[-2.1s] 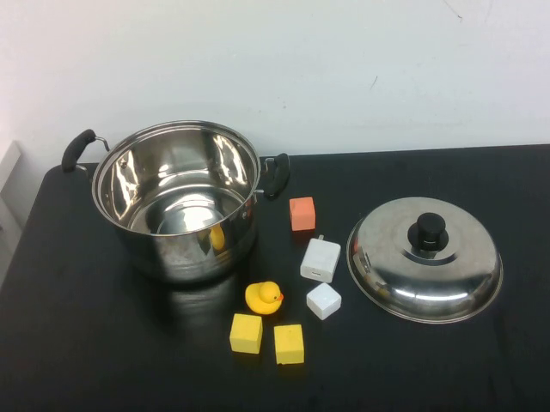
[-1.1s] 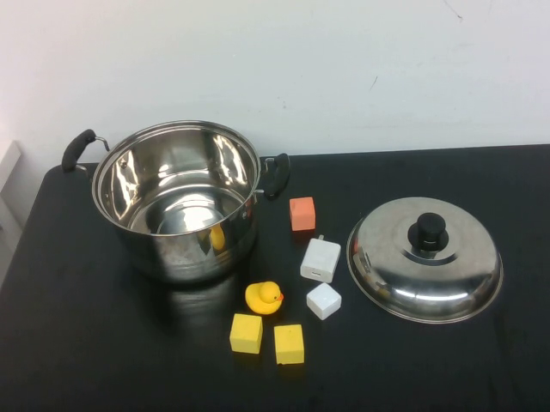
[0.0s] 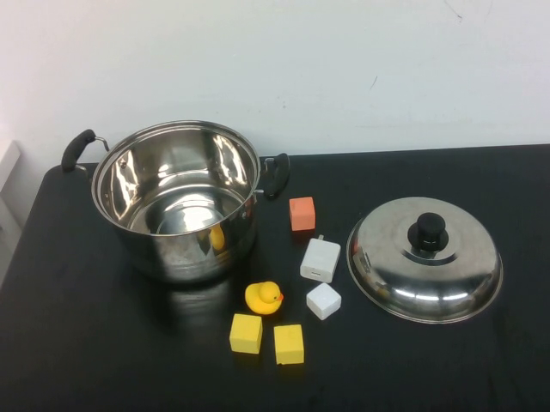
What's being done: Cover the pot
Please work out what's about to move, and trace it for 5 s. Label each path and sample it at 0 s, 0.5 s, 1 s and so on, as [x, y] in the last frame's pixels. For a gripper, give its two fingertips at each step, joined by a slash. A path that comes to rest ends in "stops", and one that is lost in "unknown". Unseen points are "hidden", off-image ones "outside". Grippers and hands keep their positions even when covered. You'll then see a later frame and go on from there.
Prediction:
steel lid with black knob: [425, 260] [425, 260] [424, 260] [424, 261] [425, 226] [405, 122] [236, 141] [173, 165] [180, 171] [178, 171] [175, 175]
robot's right gripper: outside [479, 165]/[528, 153] [417, 210]/[456, 200] [406, 230]/[440, 221] [427, 178]/[453, 171] [378, 63]/[409, 49] [175, 93]/[200, 82] [153, 134]/[176, 123] [157, 134]/[180, 123] [155, 131]/[178, 120] [150, 139]/[172, 127]

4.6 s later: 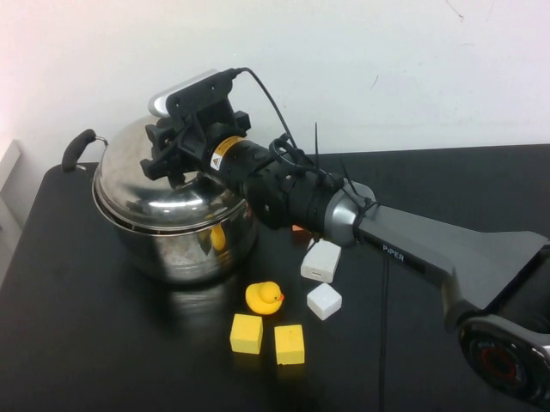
robot's right gripper: [153, 132]/[176, 121] [150, 139]/[173, 128] [153, 142]/[175, 131] [159, 144]/[181, 132] [160, 143]/[183, 131] [167, 91]/[190, 77] [335, 71]/[335, 71] outside outside outside outside

